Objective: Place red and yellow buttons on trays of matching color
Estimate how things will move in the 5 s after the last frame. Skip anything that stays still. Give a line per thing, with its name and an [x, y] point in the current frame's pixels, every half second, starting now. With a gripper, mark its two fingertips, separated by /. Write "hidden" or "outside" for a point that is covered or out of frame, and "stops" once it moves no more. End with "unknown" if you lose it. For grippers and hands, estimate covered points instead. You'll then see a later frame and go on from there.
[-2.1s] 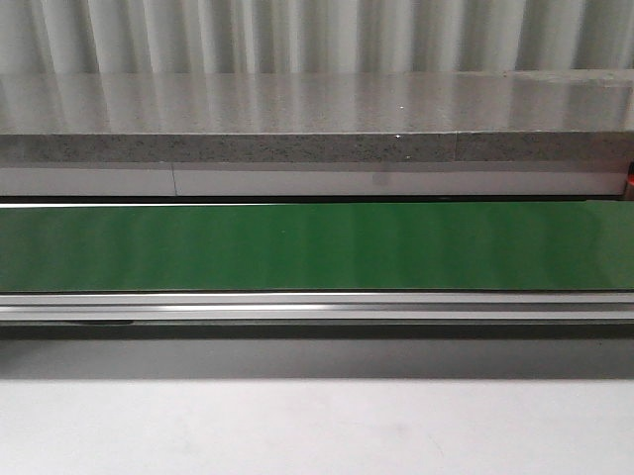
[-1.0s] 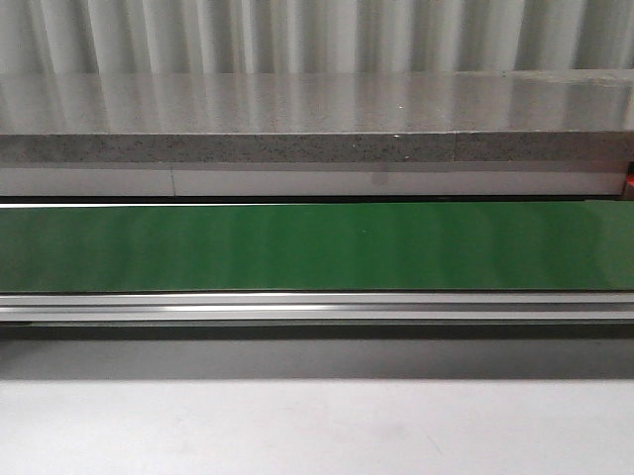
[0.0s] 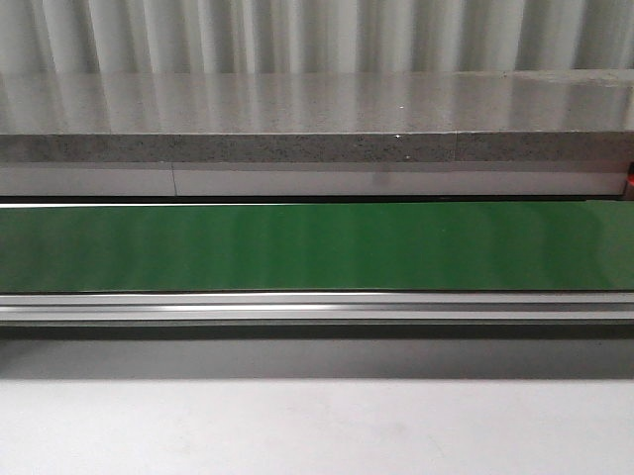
red mushroom push button: hidden [1, 226] [13, 215] [50, 214] [90, 213] [137, 213] [182, 212] [227, 212] [269, 212] [313, 212] [357, 212]

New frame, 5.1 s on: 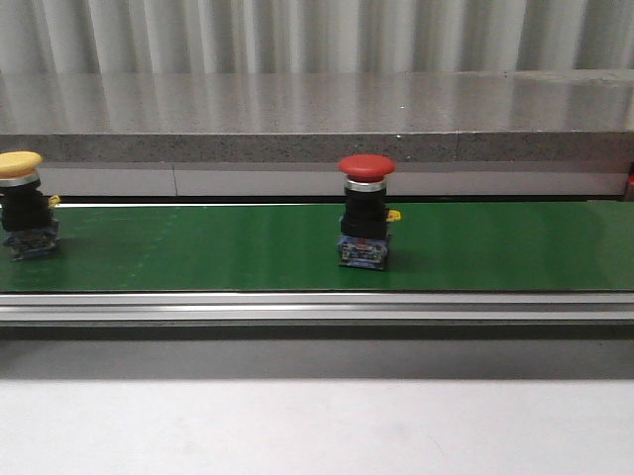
red mushroom push button: [366, 212] [408, 211] [452, 211] [496, 211] [532, 210] hidden hidden hidden hidden hidden hidden
yellow mushroom push button: [24, 205] [63, 205] [102, 205] [143, 204] [184, 204] [224, 203] [265, 203] [306, 203] [346, 203] [387, 202] [428, 202]
black gripper: outside outside outside [553, 114]/[621, 104] [496, 185]/[570, 173] outside outside outside outside outside outside

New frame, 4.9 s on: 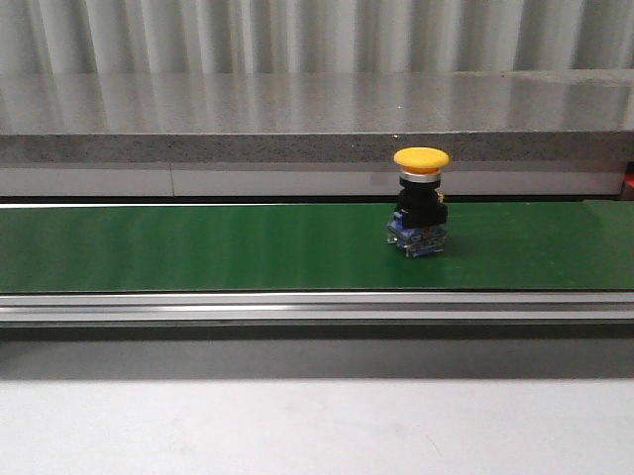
yellow mushroom push button: [419, 202] [463, 202] [506, 201] [550, 201] hidden hidden hidden hidden hidden hidden hidden

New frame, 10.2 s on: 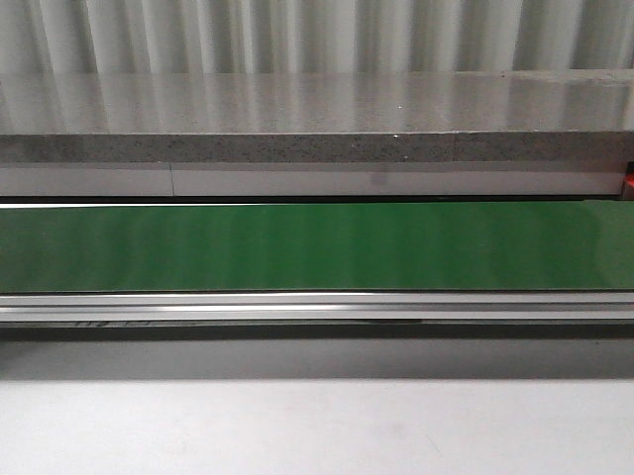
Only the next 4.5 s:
red mushroom push button: hidden hidden hidden hidden [11, 210] [48, 208] [90, 207] [133, 207] [174, 207] [218, 207]

